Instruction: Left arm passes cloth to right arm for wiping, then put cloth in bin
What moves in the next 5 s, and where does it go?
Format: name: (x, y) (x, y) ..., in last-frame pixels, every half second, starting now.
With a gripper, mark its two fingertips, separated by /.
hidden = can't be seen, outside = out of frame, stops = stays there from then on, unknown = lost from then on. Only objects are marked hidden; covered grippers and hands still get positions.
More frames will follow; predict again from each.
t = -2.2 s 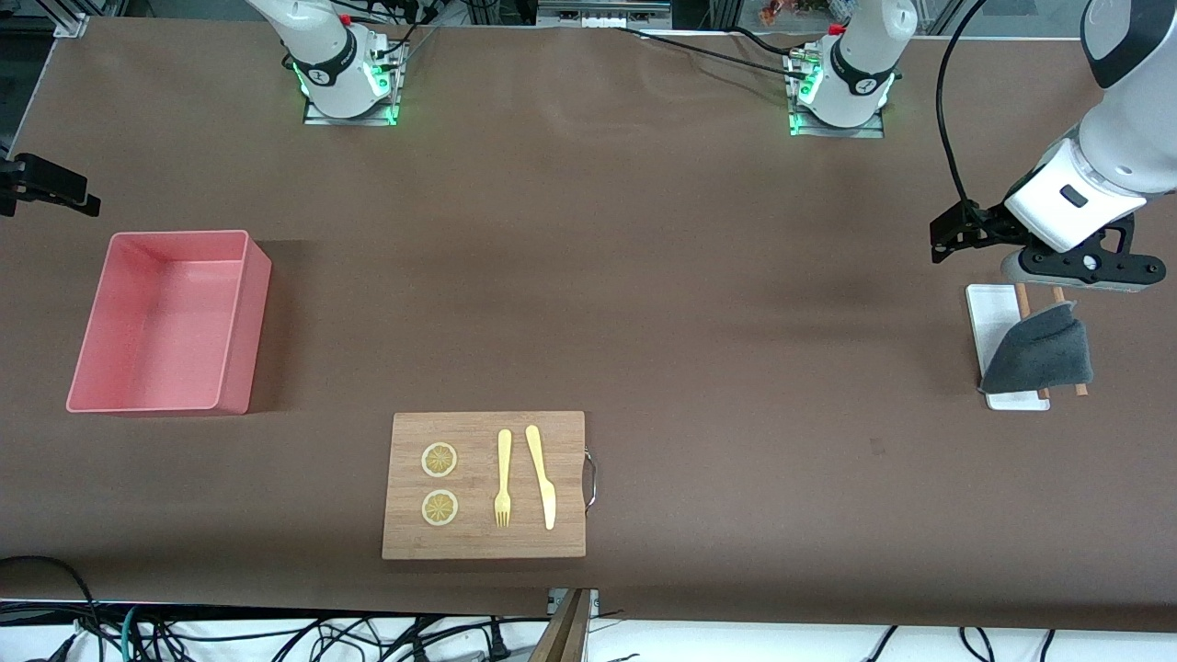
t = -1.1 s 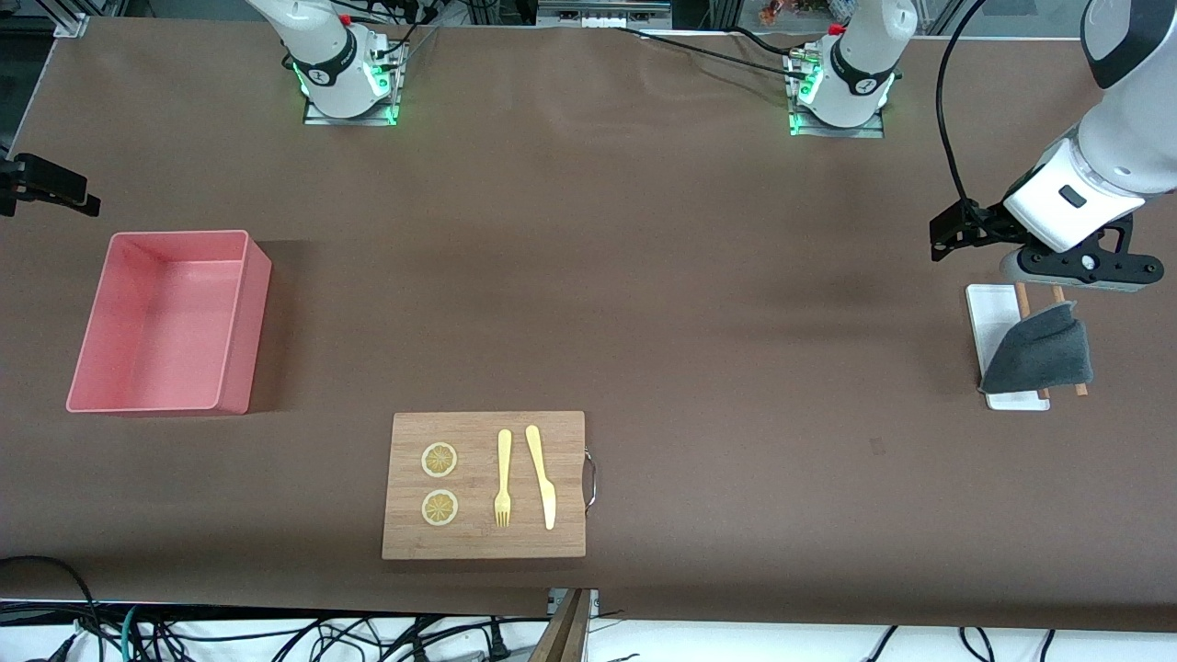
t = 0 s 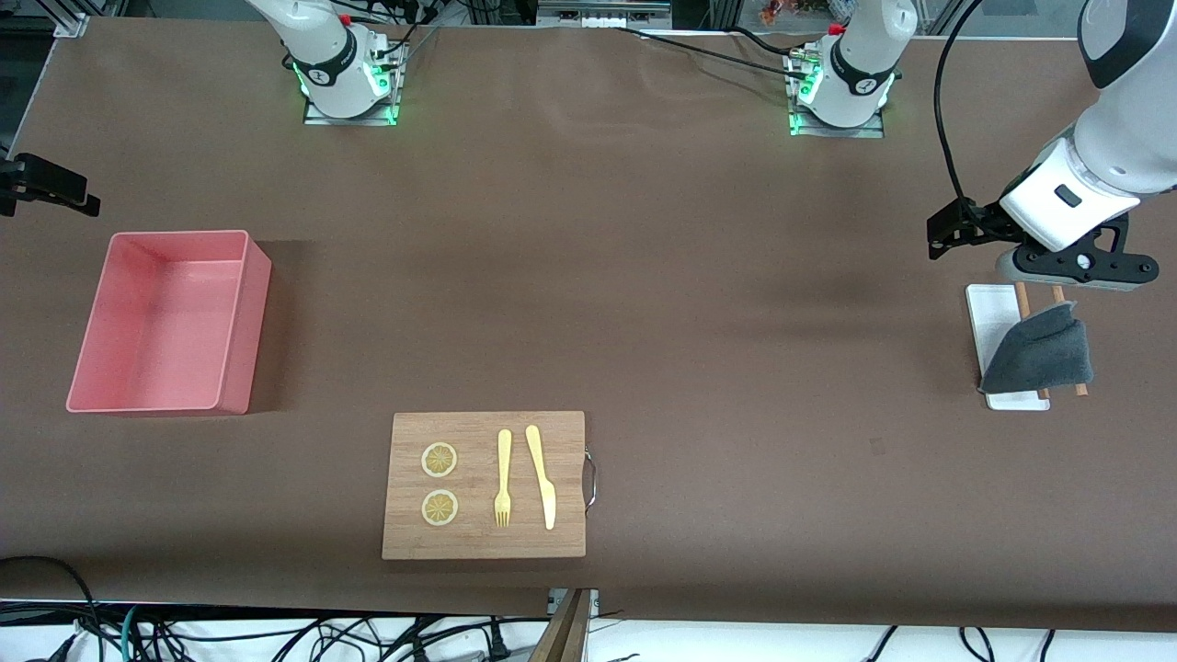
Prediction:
robot's left gripper: (933, 251)/(1006, 258) (927, 250)/(998, 257) (998, 248)/(1074, 262) (1095, 241)/(1168, 271) (1138, 266)/outside (1112, 309)/(1155, 352) (1080, 314)/(1115, 355) (1063, 316)/(1092, 355) (1055, 324)/(1069, 344) (1065, 336)/(1065, 337) (1109, 321)/(1110, 322)
robot's right gripper: (16, 208)/(94, 209) (16, 208)/(94, 209) (16, 208)/(94, 209) (15, 208)/(93, 209) (15, 208)/(93, 209) (15, 209)/(93, 209) (15, 209)/(93, 209) (16, 210)/(94, 211) (25, 222)/(102, 223) (40, 233)/(115, 233) (42, 235)/(117, 235)

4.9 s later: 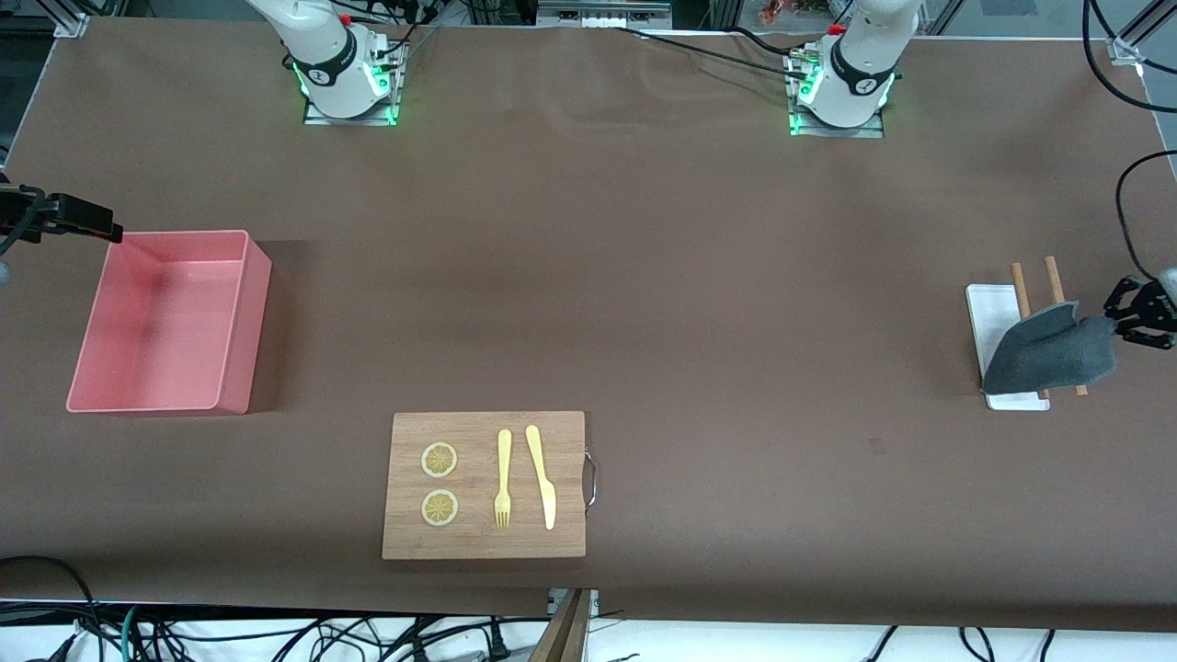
dark grey cloth: (1050, 351) (1077, 316) (1062, 280) (877, 299) (706, 293) (641, 261) (614, 248) (616, 250) (616, 288) (620, 281) (604, 280)
robot's left gripper: (1089, 331)/(1090, 333) (1174, 276)/(1175, 278) (1098, 234)/(1100, 235) (919, 231)/(920, 233) (758, 259)/(759, 260) (663, 221)/(664, 223) (622, 181)/(622, 183) (615, 185)/(615, 187) (605, 216)/(606, 218) (601, 214)/(602, 216) (592, 209)/(593, 211)
robot's right gripper: (42, 235)/(117, 235) (54, 238)/(129, 238) (165, 267)/(227, 276) (261, 279)/(318, 299) (351, 286)/(401, 312) (417, 271)/(459, 306) (462, 258)/(498, 297) (484, 234)/(517, 277) (510, 200)/(544, 244) (521, 201)/(551, 248) (528, 212)/(556, 260)

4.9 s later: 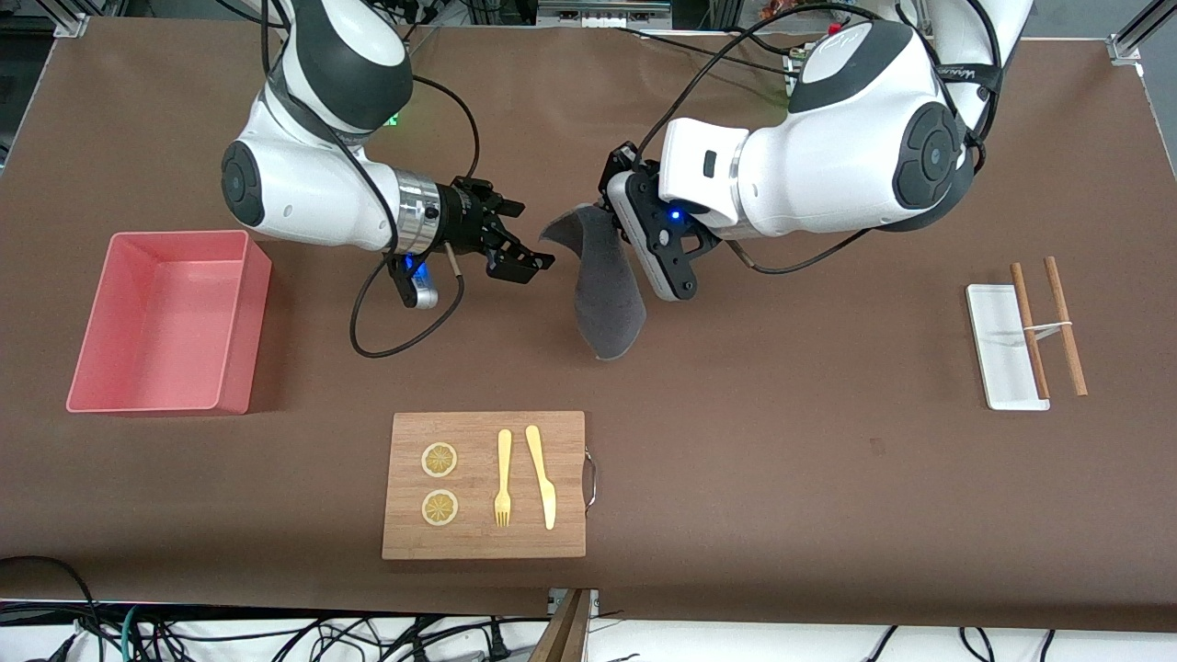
dark grey cloth: (603, 279) (606, 281) (609, 281) (599, 281) (566, 284) (530, 300) (475, 307) (406, 303) (353, 301) (367, 308) (406, 317)
robot's left gripper: (593, 209)/(594, 211) (594, 211)/(595, 213) (595, 212)/(596, 214) (595, 212)/(596, 214) (590, 203)/(600, 223) (596, 187)/(629, 251) (700, 227)/(744, 278) (820, 240)/(875, 284) (920, 293)/(992, 322) (922, 268)/(993, 273) (924, 278)/(995, 281)
robot's right gripper: (522, 213)/(549, 261) (548, 215)/(572, 256) (565, 236)/(568, 240) (566, 238)/(566, 239) (539, 236)/(540, 237) (489, 240)/(489, 240) (424, 262)/(424, 262) (336, 268)/(337, 268) (264, 283)/(265, 283) (322, 308)/(323, 308) (401, 325)/(401, 325)

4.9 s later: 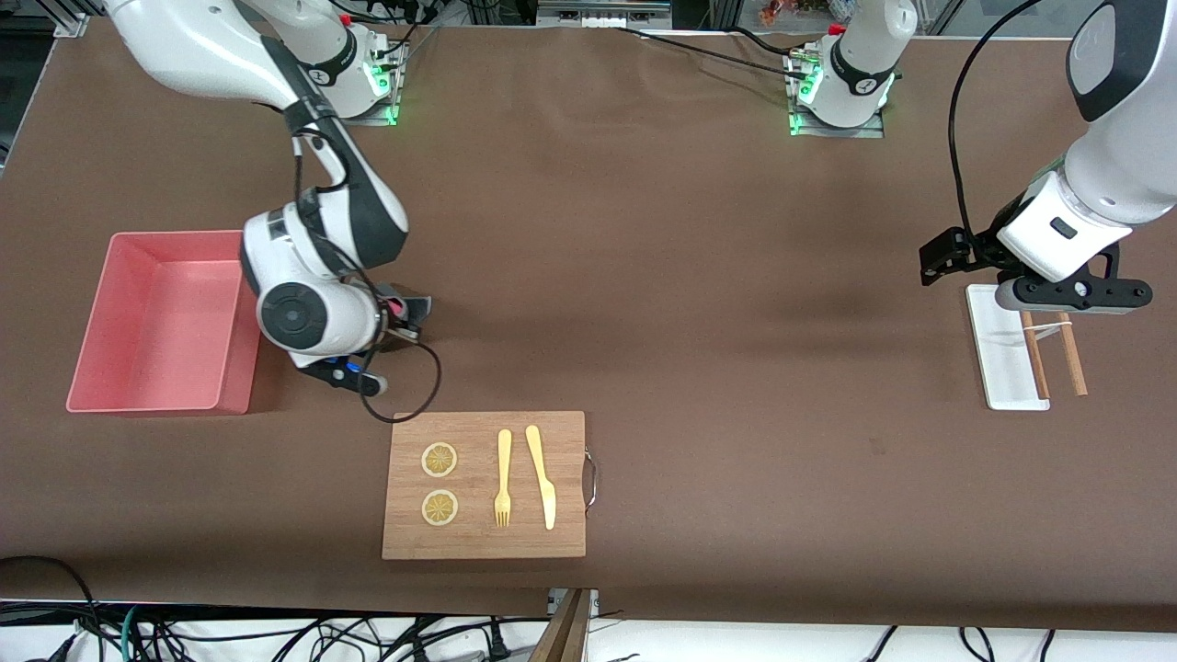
dark grey cloth: (399, 314) (467, 336) (529, 336) (553, 335) (514, 335) (459, 330) (392, 328) (343, 332) (275, 312) (221, 265) (199, 256)
robot's right gripper: (391, 323)/(392, 324) (479, 333)/(480, 334) (552, 326)/(553, 327) (531, 317)/(532, 317) (448, 319)/(449, 320) (372, 321)/(373, 321) (305, 323)/(306, 323) (254, 324)/(255, 324) (212, 287)/(213, 287) (142, 222)/(144, 222) (38, 194)/(39, 194)

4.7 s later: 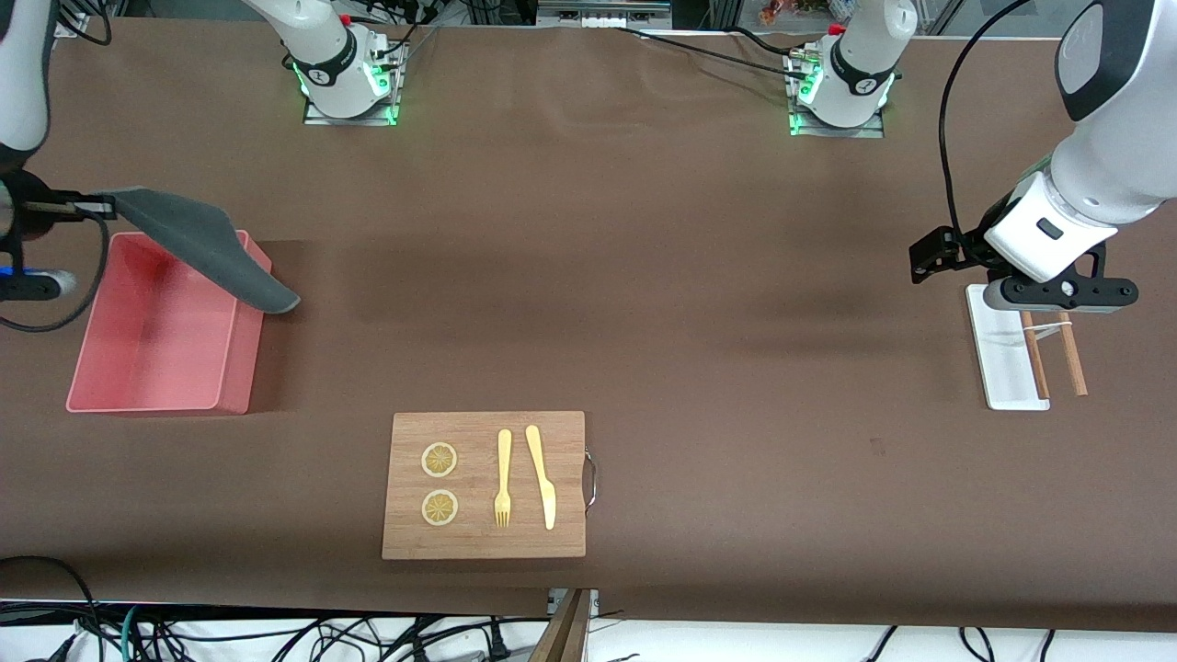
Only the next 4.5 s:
dark grey cloth: (206, 245) (196, 263) (185, 281) (182, 297) (192, 309) (202, 322) stops
robot's left gripper: (915, 276)/(985, 278) (915, 274)/(985, 277) (915, 274)/(985, 276) (920, 275)/(991, 278) (920, 275)/(991, 278) (912, 271)/(984, 275) (900, 260)/(973, 267) (908, 261)/(984, 267) (906, 259)/(981, 265) (900, 255)/(975, 261)
robot's right gripper: (106, 206)/(107, 206) (19, 202)/(20, 202) (58, 235)/(59, 235) (129, 270)/(129, 270) (159, 295)/(160, 295) (177, 313)/(182, 313) (112, 310)/(158, 307) (50, 259)/(114, 252) (81, 232)/(152, 218) (102, 223)/(178, 211)

